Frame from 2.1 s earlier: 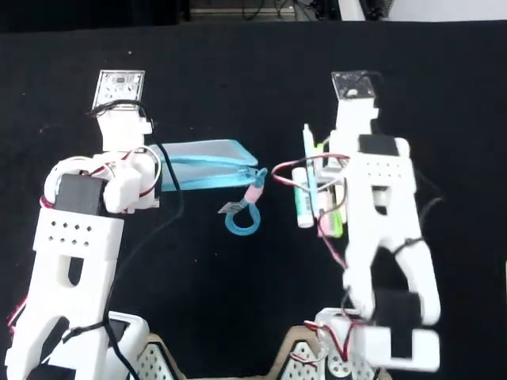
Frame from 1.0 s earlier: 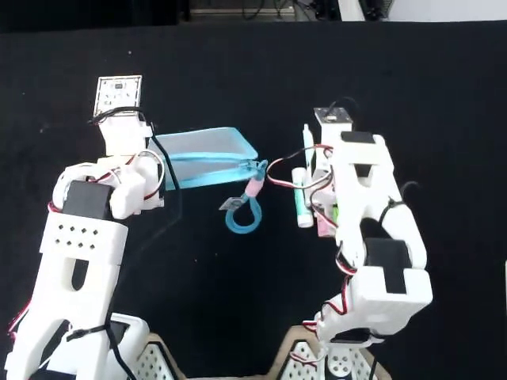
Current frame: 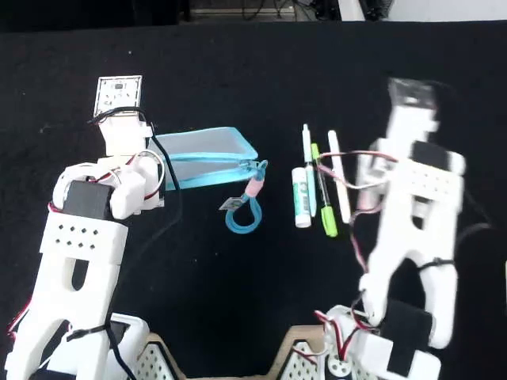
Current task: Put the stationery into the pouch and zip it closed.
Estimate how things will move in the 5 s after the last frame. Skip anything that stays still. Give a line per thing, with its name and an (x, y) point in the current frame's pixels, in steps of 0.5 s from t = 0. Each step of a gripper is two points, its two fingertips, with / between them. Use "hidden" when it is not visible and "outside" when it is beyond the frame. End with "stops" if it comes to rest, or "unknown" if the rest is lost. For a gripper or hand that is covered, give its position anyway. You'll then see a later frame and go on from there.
pink eraser: (367, 184) (410, 226) hidden hidden hidden hidden hidden hidden (362, 167) (282, 144) (230, 127)
right gripper: (360, 172)/(376, 175) (406, 214)/(421, 220) (412, 216)/(427, 223) (417, 214)/(433, 222) (413, 201)/(430, 211) (398, 186)/(416, 193) (400, 184)/(415, 190) (391, 177)/(406, 182) (355, 154)/(373, 152) (267, 132)/(288, 124) (213, 117)/(233, 106)

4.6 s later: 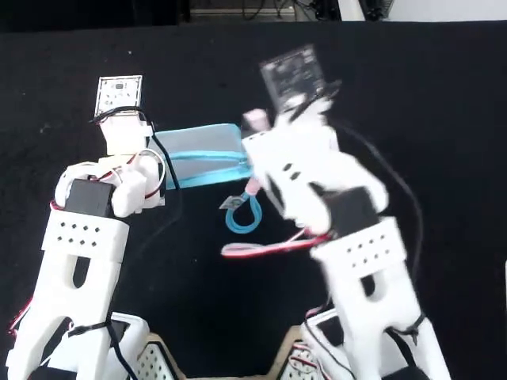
blue mesh zipper pouch: (200, 156) (200, 156) (200, 156) (200, 157) (200, 157) (200, 156) (199, 153) (200, 162) (200, 164) (200, 168) (199, 164)
pink eraser: (262, 138) (221, 125) (202, 136) (197, 165) (203, 166) (201, 162) (190, 150) (194, 180) (201, 181) (208, 189) (209, 188)
right gripper: (247, 128)/(269, 119) (204, 114)/(224, 102) (184, 129)/(202, 115) (179, 163)/(196, 148) (189, 167)/(206, 152) (189, 162)/(204, 147) (176, 152)/(192, 135) (176, 179)/(192, 164) (186, 181)/(202, 166) (194, 191)/(208, 176) (198, 194)/(215, 177)

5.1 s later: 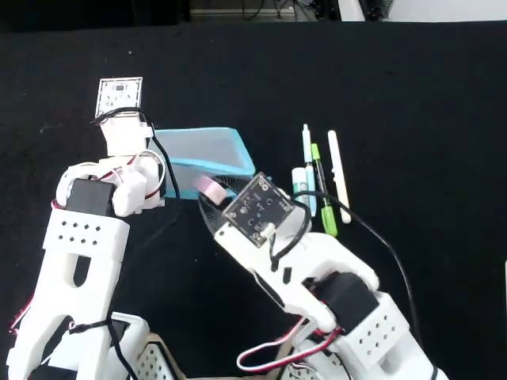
white and green glue stick: (301, 198) (301, 198) (301, 198) (301, 198) hidden hidden (301, 198) (300, 198) (298, 202) (298, 208) (299, 212)
right gripper: (199, 195)/(216, 177) (185, 184)/(205, 165) (180, 188)/(201, 167) (217, 170)/(241, 153) (288, 129)/(314, 121) (288, 149)/(313, 143) (288, 169)/(311, 165) (286, 179)/(304, 174) (284, 184)/(301, 179) (285, 190)/(301, 185) (285, 194)/(301, 190)

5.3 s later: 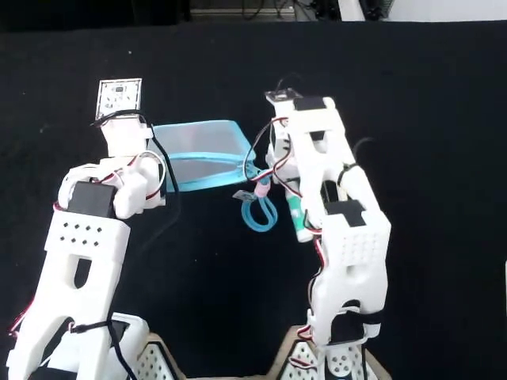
white and green glue stick: (298, 212) (299, 202) (300, 191) (301, 180) (265, 176) (208, 190) (206, 184) (207, 181) (202, 180) (201, 181) hidden
right gripper: (283, 194)/(299, 189) (285, 181)/(305, 176) (288, 168)/(310, 163) (290, 154)/(315, 150) (261, 160)/(286, 150) (194, 192)/(215, 173) (194, 189)/(215, 170) (196, 187)/(215, 169) (197, 192)/(215, 173) (198, 194)/(216, 175) (213, 191)/(236, 168)

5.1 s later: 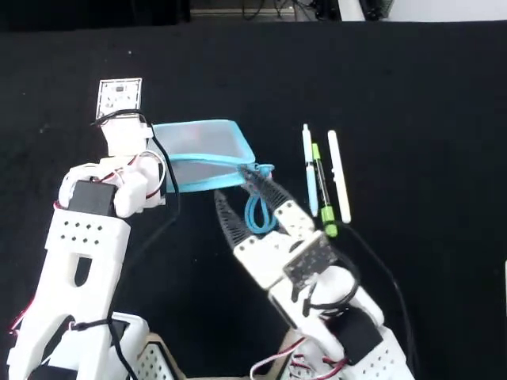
light blue pen: (310, 170) (310, 170) (310, 170) (310, 170) (310, 170) (310, 170) (309, 176) (308, 207) (307, 212) (308, 214) (308, 216)
right gripper: (216, 190)/(240, 166) (283, 155)/(312, 139) (337, 118)/(367, 121) (326, 121)/(352, 125) (314, 135)/(339, 138) (307, 143)/(329, 143) (300, 151)/(317, 150) (295, 173)/(306, 169) (294, 177)/(304, 174) (293, 180)/(302, 176) (294, 184)/(303, 180)

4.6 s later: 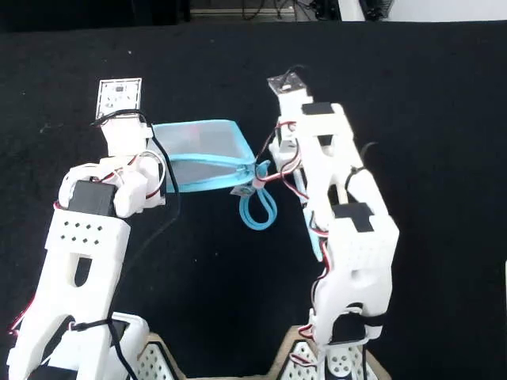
light blue pen: (308, 214) (308, 217) (309, 220) (309, 223) (309, 203) (298, 186) (268, 174) (232, 162) (213, 159) (209, 162) (206, 169)
right gripper: (293, 180)/(302, 177) (294, 184)/(303, 181) (295, 188)/(304, 185) (296, 192)/(305, 189) (295, 174)/(304, 170) (283, 153)/(294, 149) (256, 140)/(270, 133) (227, 141)/(242, 129) (210, 144)/(224, 133) (205, 154)/(218, 142) (201, 170)/(214, 157)

